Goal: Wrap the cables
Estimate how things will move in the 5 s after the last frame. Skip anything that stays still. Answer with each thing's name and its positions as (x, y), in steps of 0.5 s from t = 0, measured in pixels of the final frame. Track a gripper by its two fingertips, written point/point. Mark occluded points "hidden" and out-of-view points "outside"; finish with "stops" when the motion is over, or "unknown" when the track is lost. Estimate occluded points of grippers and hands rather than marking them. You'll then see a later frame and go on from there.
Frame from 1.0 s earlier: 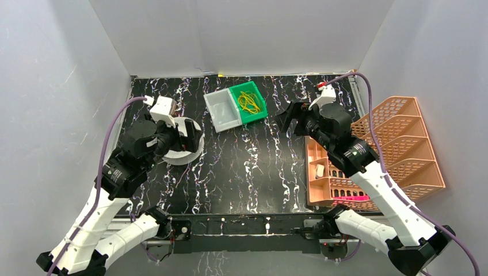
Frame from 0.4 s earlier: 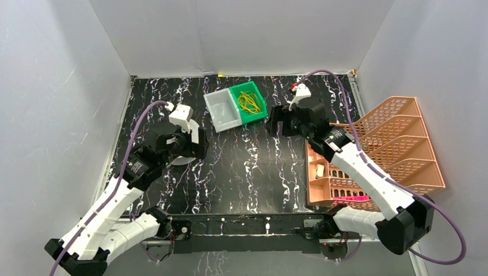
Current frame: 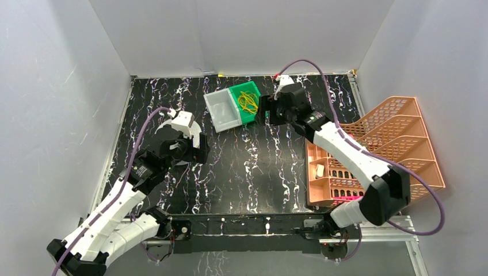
clear plastic bin: (223, 110) (223, 110) (223, 110) (223, 109) (225, 110) (233, 115) (241, 120) (245, 122) stops
green plastic bin: (249, 102) (249, 102) (249, 102) (249, 102) (252, 105) (261, 113) (270, 121) (274, 124) stops
yellow cable bundle: (248, 103) (248, 103) (248, 103) (248, 103) hidden hidden hidden hidden (274, 127) stops
robot's right gripper: (255, 117)/(273, 115) (241, 108)/(256, 107) (232, 102)/(244, 100) (233, 107)/(241, 105) (235, 107)/(239, 106) (247, 116)/(252, 116) (257, 123)/(262, 123) (255, 119)/(267, 120) (267, 109)/(278, 109) (268, 122)/(276, 121) (272, 124)/(278, 124)

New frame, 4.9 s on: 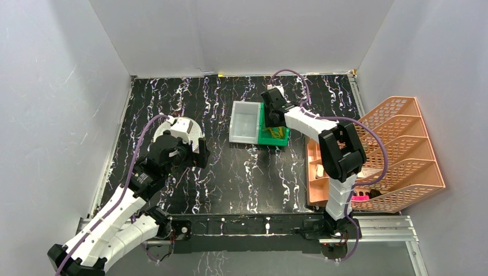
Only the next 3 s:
yellow cable bundle: (274, 127) (275, 128) (275, 128) (277, 118) (281, 91) (272, 89) (268, 110)
robot's left gripper: (187, 146)/(210, 151) (187, 146)/(210, 152) (187, 146)/(210, 151) (187, 146)/(210, 151) (188, 146)/(211, 152) (203, 134)/(223, 143) (225, 126)/(238, 142)
robot's right gripper: (270, 124)/(278, 123) (272, 124)/(276, 124) (274, 125)/(274, 125) (278, 99)/(278, 99) (285, 73)/(285, 73) (277, 76)/(277, 76) (268, 107)/(268, 107)

